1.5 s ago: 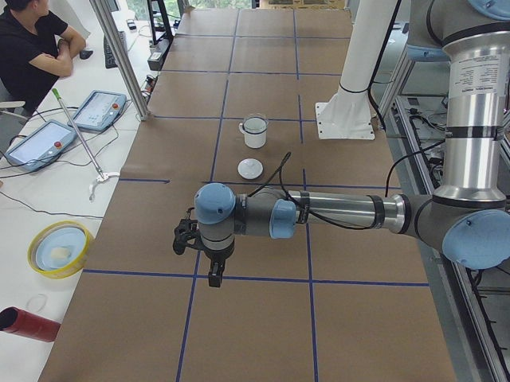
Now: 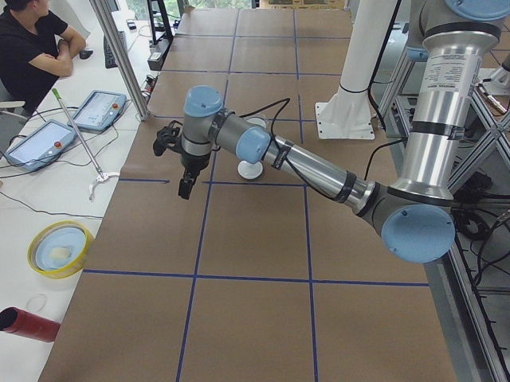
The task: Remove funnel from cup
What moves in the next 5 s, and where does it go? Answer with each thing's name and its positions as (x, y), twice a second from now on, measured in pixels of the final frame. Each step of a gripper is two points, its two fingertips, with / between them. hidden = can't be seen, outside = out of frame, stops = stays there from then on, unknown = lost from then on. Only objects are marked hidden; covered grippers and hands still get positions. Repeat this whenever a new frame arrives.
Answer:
robot's left gripper: (186, 197)/(196, 176) (210, 158)/(219, 140) (225, 155)/(233, 139) (242, 160)/(246, 146) (243, 166)/(247, 152) (243, 172)/(247, 157) (246, 171)/(250, 158) stops

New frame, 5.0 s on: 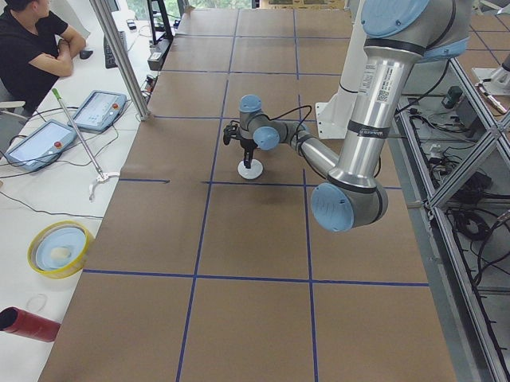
clear funnel: hidden hidden hidden hidden hidden (256, 123) (256, 123) (256, 123) (256, 123) (255, 123) (246, 118)
robot's left gripper: (249, 169)/(250, 161) (249, 169)/(250, 163) (250, 167)/(251, 161) (250, 166)/(251, 159) (249, 156)/(252, 141) (246, 134)/(248, 120) (249, 133)/(249, 119) (258, 137)/(258, 125) (258, 135)/(258, 131) (258, 132)/(258, 131) (251, 129)/(251, 128)

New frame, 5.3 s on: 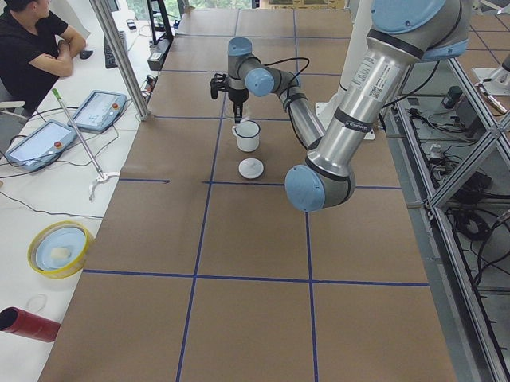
clear funnel: (237, 111) (210, 110) (183, 109) (178, 122) (176, 138) (174, 152) (179, 156) (182, 158) stops
robot's left gripper: (238, 124)/(238, 123) (220, 113)/(220, 112) (185, 118)/(186, 117) (163, 138)/(164, 138) (176, 156)/(176, 155) (178, 165)/(179, 164) (182, 168)/(182, 167) (183, 170)/(185, 165) (184, 170)/(189, 154) (194, 165)/(202, 148) (212, 160)/(219, 144)

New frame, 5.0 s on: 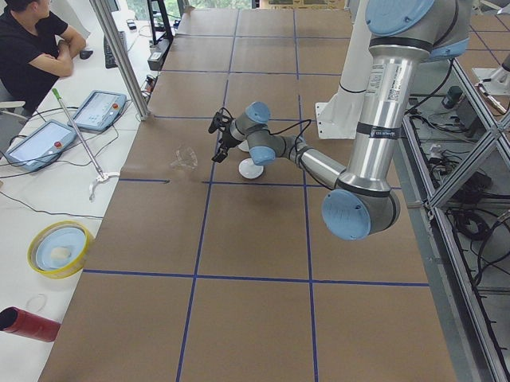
white round lid: (251, 168) (251, 168) (251, 168) (251, 168) (251, 168) (251, 168) (251, 168) (251, 168) (251, 168) (251, 166) (250, 152)
robot's left gripper: (213, 160)/(220, 144) (229, 169)/(235, 153) (237, 170)/(241, 155) (237, 170)/(240, 156) (239, 170)/(242, 156) (242, 170)/(245, 156) (243, 169)/(246, 159) (246, 169)/(249, 160) (248, 169)/(250, 160) (248, 167)/(249, 161) (250, 159)/(251, 153)

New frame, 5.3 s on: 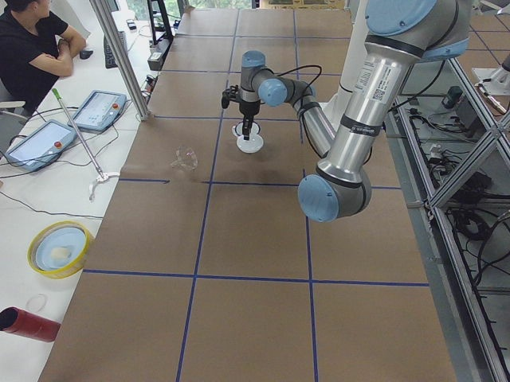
white round lid: (249, 142) (249, 135) (249, 129) (249, 124) (248, 125) stops
robot's left gripper: (247, 141)/(248, 136) (245, 122)/(247, 117) (245, 121)/(247, 116) (245, 123)/(246, 118) (244, 125)/(245, 120) (244, 125)/(246, 120) (244, 126)/(246, 119) (244, 126)/(247, 112) (230, 120)/(235, 106) (193, 156)/(205, 140) (178, 243)/(191, 219)

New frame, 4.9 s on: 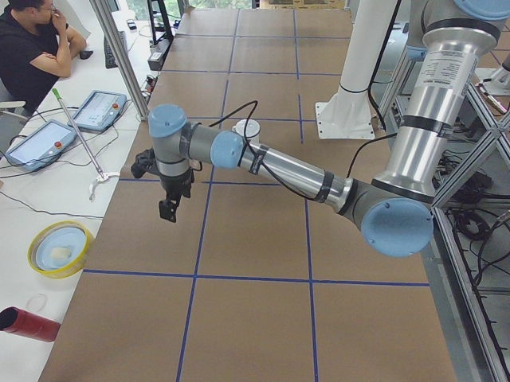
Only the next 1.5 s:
robot's left gripper: (174, 221)/(188, 199) (199, 277)/(210, 249) (218, 290)/(226, 261) (220, 289)/(228, 260)

